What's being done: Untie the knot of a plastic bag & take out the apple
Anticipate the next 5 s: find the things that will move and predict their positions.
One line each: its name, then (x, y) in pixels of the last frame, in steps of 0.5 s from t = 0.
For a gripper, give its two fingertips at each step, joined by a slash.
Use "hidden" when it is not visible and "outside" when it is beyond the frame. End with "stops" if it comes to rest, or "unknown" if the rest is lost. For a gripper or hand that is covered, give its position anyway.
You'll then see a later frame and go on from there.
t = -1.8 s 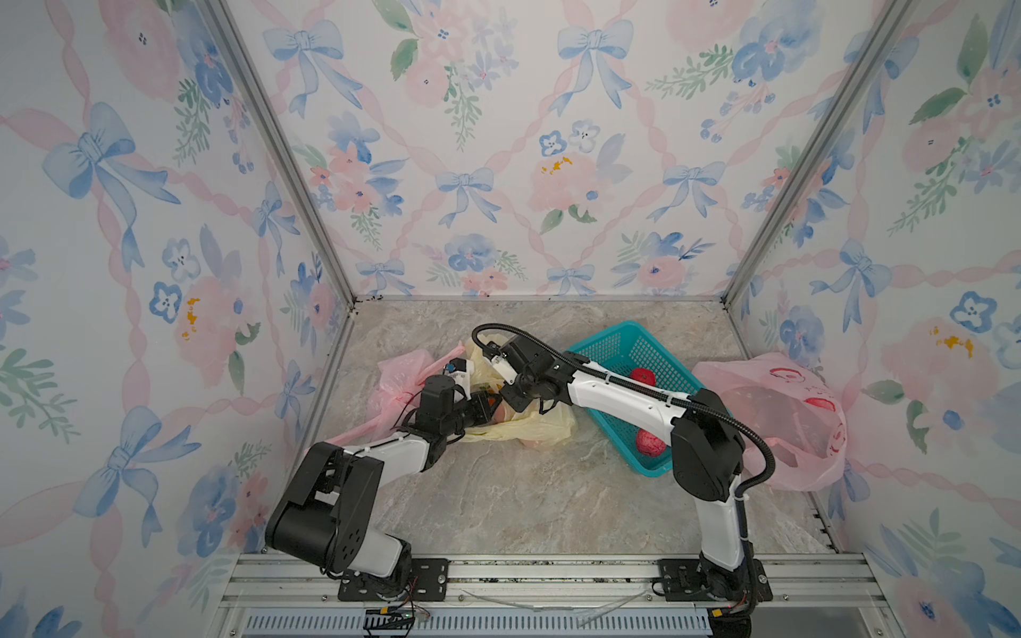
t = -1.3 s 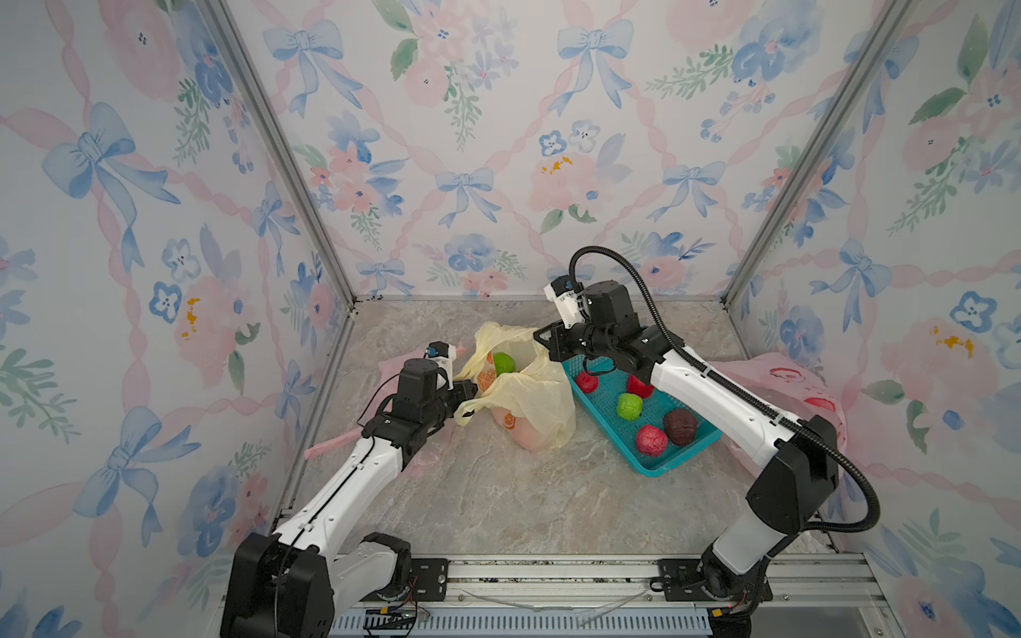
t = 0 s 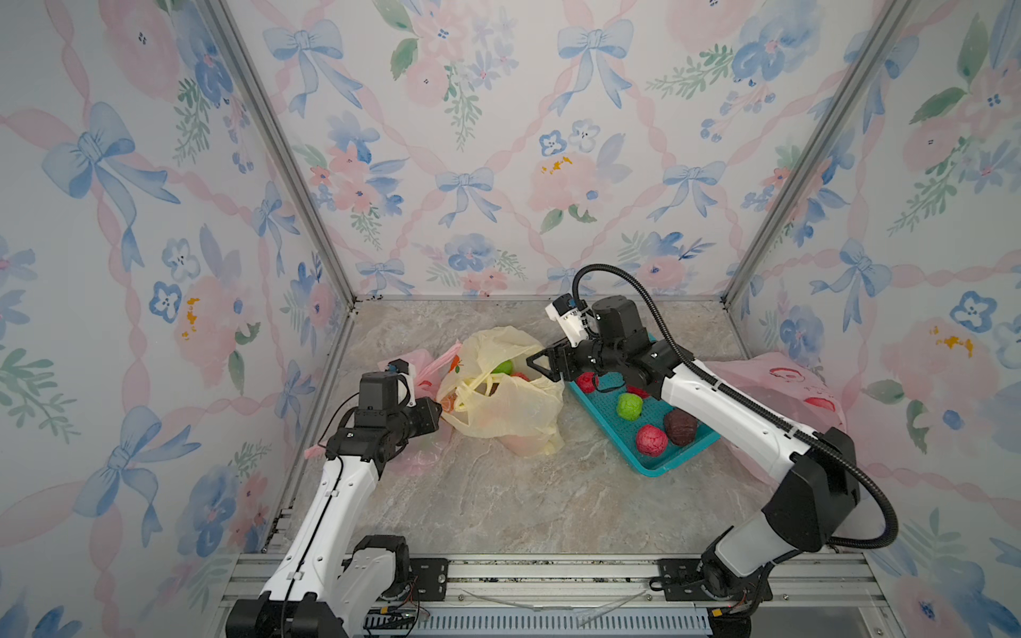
yellow plastic bag: (504, 392) (504, 396) (504, 399) (513, 397) (518, 399) (522, 401) (520, 402) stops
red apple: (522, 378) (517, 383) (512, 388) hidden hidden (509, 410) stops
green apple: (501, 370) (492, 380) (483, 391) hidden hidden hidden hidden hidden hidden hidden hidden
left gripper: (442, 405)/(439, 419) (467, 382)/(465, 392) (493, 359)/(491, 365) (505, 366)/(503, 373) (502, 383)/(501, 391) (496, 403)/(494, 411) (497, 411)/(495, 419) (507, 397)/(505, 404) (504, 378)/(502, 387) (496, 375)/(494, 384) (495, 367)/(493, 379)
right gripper: (526, 359)/(544, 380) (515, 378)/(530, 396) (504, 397)/(515, 413) (527, 422)/(537, 437) (538, 421)/(547, 434) (547, 413)/(555, 425) (532, 407)/(541, 420) (521, 420)/(531, 434) (532, 449)/(541, 461) (539, 457)/(547, 470) (531, 437)/(541, 453)

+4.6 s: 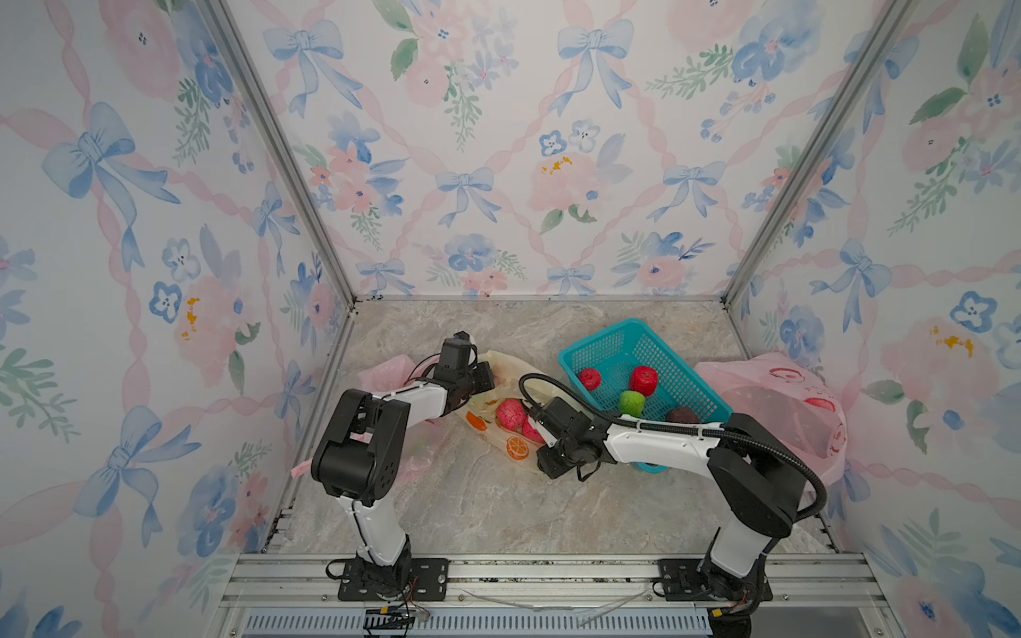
red apple: (533, 429) (533, 427) (532, 424) (531, 421) (530, 419) (537, 399) (567, 353) (615, 360) (614, 377) stops
left gripper: (495, 375)/(493, 384) (496, 365)/(493, 378) (487, 376)/(485, 388) (475, 396)/(473, 407) (472, 399)/(470, 408) (472, 399)/(470, 409) (476, 401)/(474, 413) (490, 404)/(487, 424) (509, 399)/(505, 423) (521, 400)/(515, 426) (526, 399)/(520, 424)
right gripper: (539, 458)/(547, 471) (529, 432)/(539, 449) (524, 418)/(535, 439) (522, 415)/(533, 437) (518, 413)/(530, 436) (527, 391)/(540, 413) (560, 349)/(573, 369) (603, 352)/(613, 370) (602, 367)/(621, 381) (598, 365)/(619, 379) (605, 352)/(614, 373)

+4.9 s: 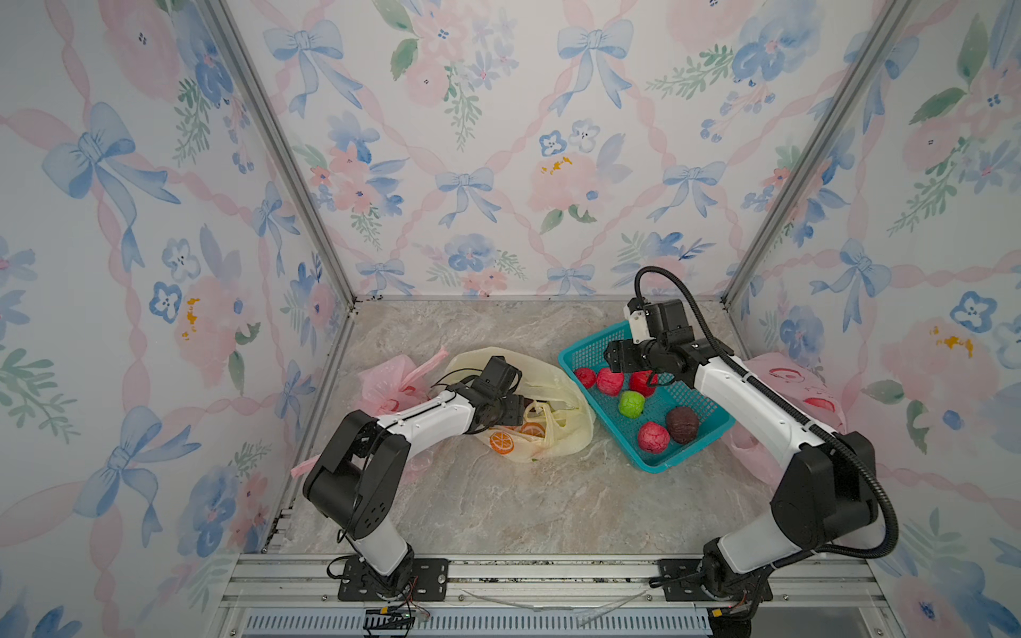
red apple: hidden hidden (552, 343) (608, 357) (656, 392) (661, 417) (652, 418) (649, 418) (649, 418) (649, 418) hidden
left gripper: (526, 399)/(520, 424) (523, 400)/(516, 426) (548, 358)/(539, 381) (618, 350)/(605, 371) (666, 384)/(650, 403) (674, 409)/(656, 427) (640, 383)/(622, 404) (574, 346)/(560, 372) (522, 355)/(515, 377) (490, 363)/(487, 381) (485, 370)/(483, 386)
right gripper: (605, 351)/(614, 372) (605, 355)/(614, 376) (630, 351)/(639, 373) (660, 348)/(666, 371) (674, 349)/(679, 372) (678, 350)/(683, 373) (670, 349)/(676, 373) (624, 349)/(635, 372) (554, 353)/(566, 369) (510, 361)/(523, 372) (504, 373)/(517, 386)

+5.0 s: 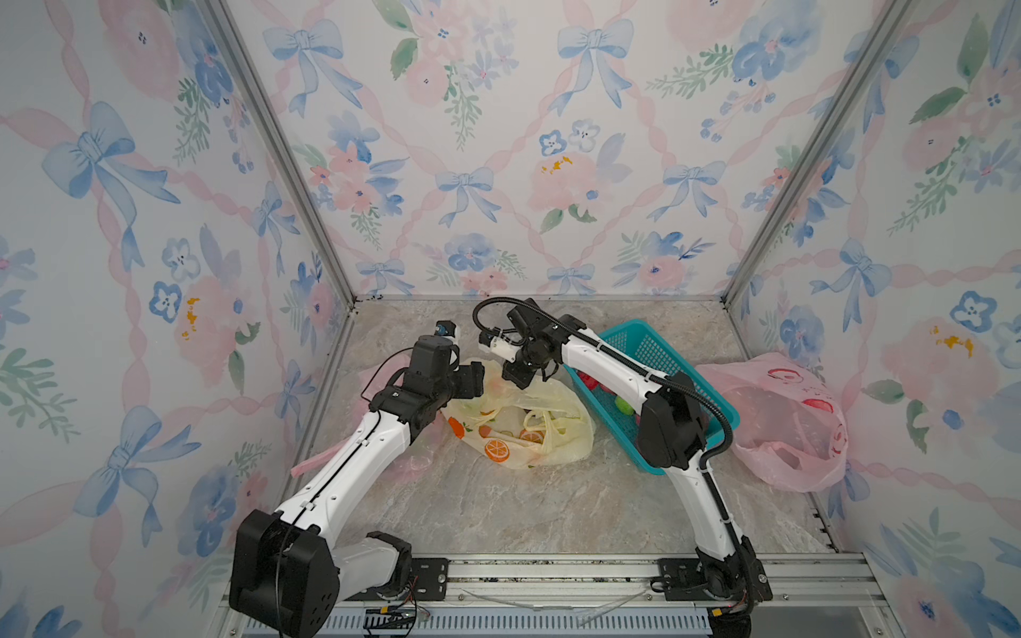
red apple: hidden (496, 421) (502, 414) (504, 410) (502, 412) hidden hidden hidden (498, 400) (534, 400) (595, 399)
left gripper: (485, 370)/(483, 386) (482, 380)/(480, 392) (485, 385)/(483, 397) (485, 398)/(484, 408) (481, 409)/(480, 419) (483, 399)/(481, 409) (486, 391)/(484, 401) (486, 391)/(484, 400) (483, 388)/(481, 397) (490, 392)/(487, 402) (505, 401)/(499, 414)
right gripper: (504, 373)/(517, 386) (496, 368)/(514, 388) (499, 367)/(518, 384) (495, 378)/(516, 394) (489, 401)/(509, 419) (491, 411)/(510, 428) (491, 410)/(510, 429) (493, 408)/(511, 427) (488, 400)/(507, 418) (519, 393)/(540, 411) (579, 391)/(600, 410)

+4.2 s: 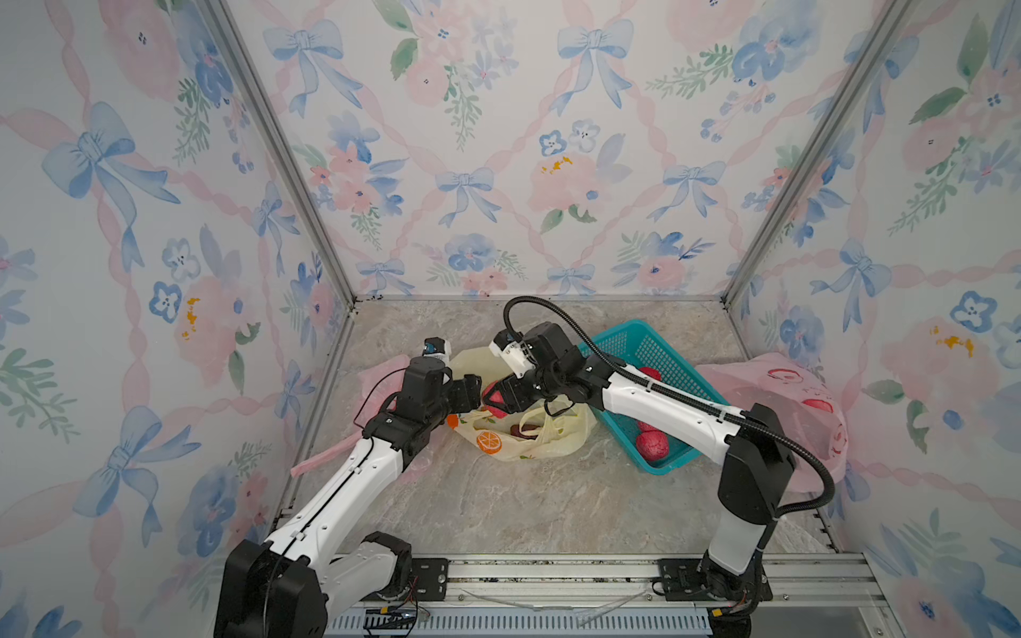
red apple: (498, 400) (559, 400) (620, 399) (668, 399) hidden hidden (668, 394) stops
left gripper: (482, 386)/(480, 396) (496, 396)/(492, 407) (510, 405)/(504, 418) (521, 410)/(514, 424) (520, 395)/(514, 408) (519, 381)/(514, 391) (522, 379)/(518, 388) (517, 389)/(513, 398) (510, 389)/(507, 398) (507, 380)/(504, 390) (505, 375)/(501, 384)
right gripper: (483, 394)/(504, 412) (543, 392)/(564, 410) (603, 391)/(624, 409) (643, 392)/(664, 411) (602, 405)/(627, 424) (562, 419)/(589, 437) (531, 426)/(557, 443) (529, 420)/(547, 436) (527, 417)/(542, 434) (516, 422)/(533, 440) (503, 423)/(521, 442)

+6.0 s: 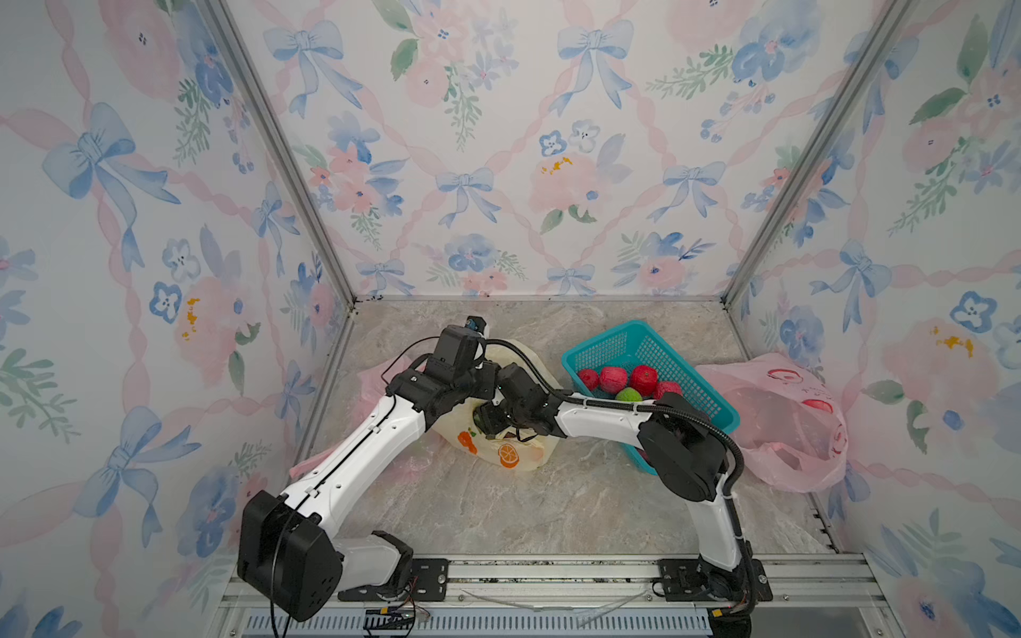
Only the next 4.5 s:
green apple: (488, 421) (499, 424) (509, 413) (550, 369) (632, 371) (667, 405) (665, 412) (656, 411) stops
left gripper: (499, 375)/(496, 384) (496, 378)/(493, 388) (498, 386)/(495, 396) (502, 383)/(497, 393) (505, 376)/(496, 397) (525, 404)/(514, 426) (520, 412)/(511, 431) (508, 413)/(502, 430) (499, 413)/(494, 429) (495, 419)/(490, 434)
right gripper: (475, 415)/(488, 435) (490, 421)/(506, 440) (503, 412)/(522, 434) (544, 366)/(563, 393) (626, 365)/(636, 392) (657, 396)/(670, 421) (613, 416)/(630, 438) (553, 432)/(574, 451) (515, 440)/(538, 458) (505, 437)/(527, 455)

